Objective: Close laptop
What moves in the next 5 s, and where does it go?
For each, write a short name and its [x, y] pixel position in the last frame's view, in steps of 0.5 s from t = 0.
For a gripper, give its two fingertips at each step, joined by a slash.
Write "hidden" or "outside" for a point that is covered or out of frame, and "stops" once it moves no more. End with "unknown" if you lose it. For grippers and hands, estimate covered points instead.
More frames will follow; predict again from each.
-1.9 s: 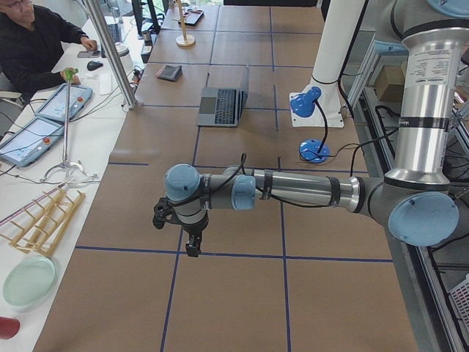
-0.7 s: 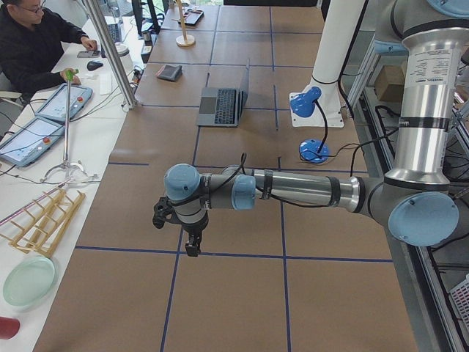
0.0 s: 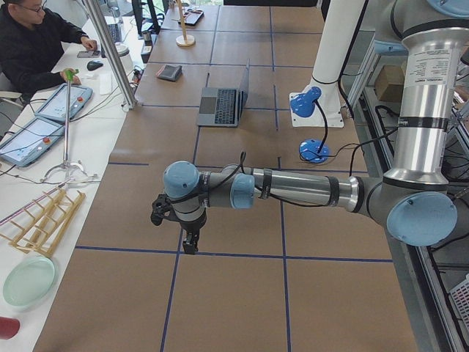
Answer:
robot's left gripper: [195, 249]/[202, 224] [190, 241]/[198, 216] [189, 198]/[194, 175] [213, 136]/[214, 117] [237, 93]/[234, 75] [251, 86]/[248, 71] [261, 77]/[260, 73] [262, 77]/[262, 77] [261, 83]/[261, 83] [259, 86]/[259, 86] [257, 88]/[257, 88]
robot's right gripper: [239, 4]/outside [237, 3]/outside [235, 1]/outside [234, 3]/outside [233, 7]/[232, 4] [237, 17]/[238, 15] [251, 43]/[251, 43] [266, 66]/[266, 66] [267, 78]/[267, 78] [263, 78]/[263, 78] [251, 79]/[251, 79]

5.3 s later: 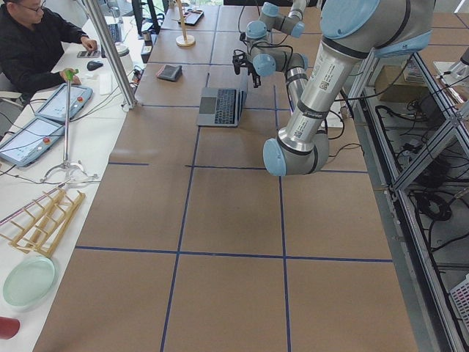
robot's left gripper: [254, 88]/[254, 88] [242, 88]/[242, 88] [229, 93]/[229, 92] [225, 94]/[224, 94] [216, 99]/[216, 99] [213, 103]/[213, 103] [210, 107]/[210, 107] [206, 113]/[206, 113] [206, 116]/[206, 116] [205, 114]/[205, 113] [200, 114]/[198, 103]
robot's right gripper: [246, 76]/[246, 76] [239, 73]/[239, 73] [234, 73]/[234, 73] [225, 75]/[225, 75] [220, 78]/[220, 78] [215, 84]/[215, 84] [211, 83]/[211, 83] [209, 76]/[209, 76] [207, 71]/[207, 71] [206, 63]/[206, 63] [211, 50]/[214, 47]

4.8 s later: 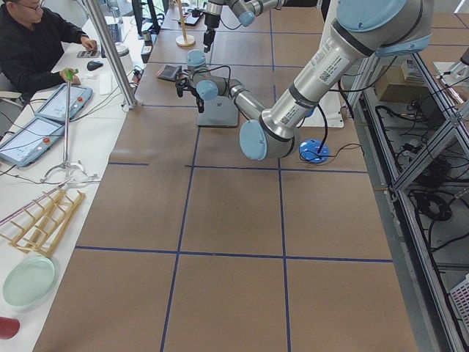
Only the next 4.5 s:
robot's left gripper: [201, 113]/[201, 105] [195, 123]/[194, 107] [188, 146]/[192, 129] [183, 195]/[192, 175] [196, 231]/[203, 207] [198, 245]/[204, 220] [199, 257]/[205, 230] stops
robot's right gripper: [208, 55]/[210, 53] [222, 40]/[223, 33] [233, 19]/[230, 11] [238, 3]/outside [240, 1]/outside [245, 5]/[243, 0] stops

